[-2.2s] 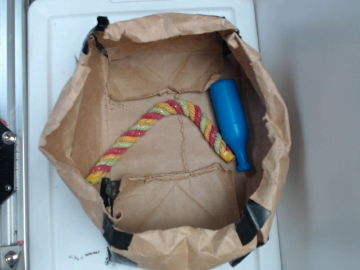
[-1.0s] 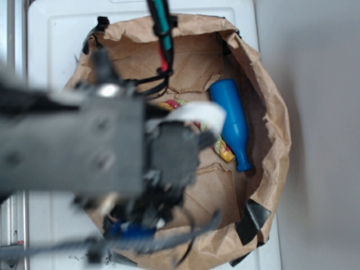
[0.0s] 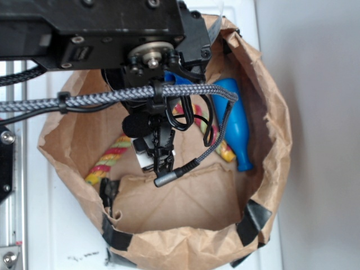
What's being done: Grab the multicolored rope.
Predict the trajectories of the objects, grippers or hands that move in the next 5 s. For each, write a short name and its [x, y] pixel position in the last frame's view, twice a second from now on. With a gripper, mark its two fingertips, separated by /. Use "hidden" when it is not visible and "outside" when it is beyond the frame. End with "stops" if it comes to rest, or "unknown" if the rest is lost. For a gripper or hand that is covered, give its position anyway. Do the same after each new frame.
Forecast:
multicolored twisted rope: [159, 127] [159, 127] [159, 127] [159, 127] [160, 129] [162, 133] [163, 137] stops
black robot gripper: [153, 151]/[138, 96] [164, 149]/[154, 96] [176, 144]/[174, 96] [183, 139]/[185, 95] [184, 133]/[187, 102] [182, 130]/[183, 112] [170, 134]/[169, 118] [173, 124]/[169, 106] [173, 121]/[165, 89] [178, 134]/[170, 86] [186, 147]/[185, 97]

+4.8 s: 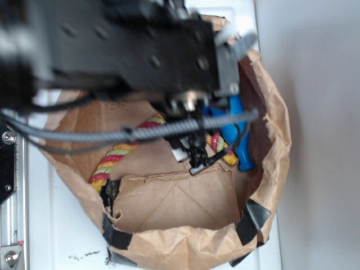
multicolored twisted rope: [163, 136] [163, 136] [163, 136] [163, 139] [164, 141] [164, 140] [164, 136] [164, 136] [161, 138] [160, 139] [151, 129]
black robot gripper: [184, 145]/[179, 93] [187, 150]/[191, 102] [181, 155]/[192, 108] [179, 156]/[190, 117] [181, 143]/[187, 125] [178, 155]/[188, 116] [174, 132]/[172, 83] [165, 129]/[155, 83] [158, 138]/[149, 96] [153, 135]/[149, 112] [150, 121]/[148, 105]

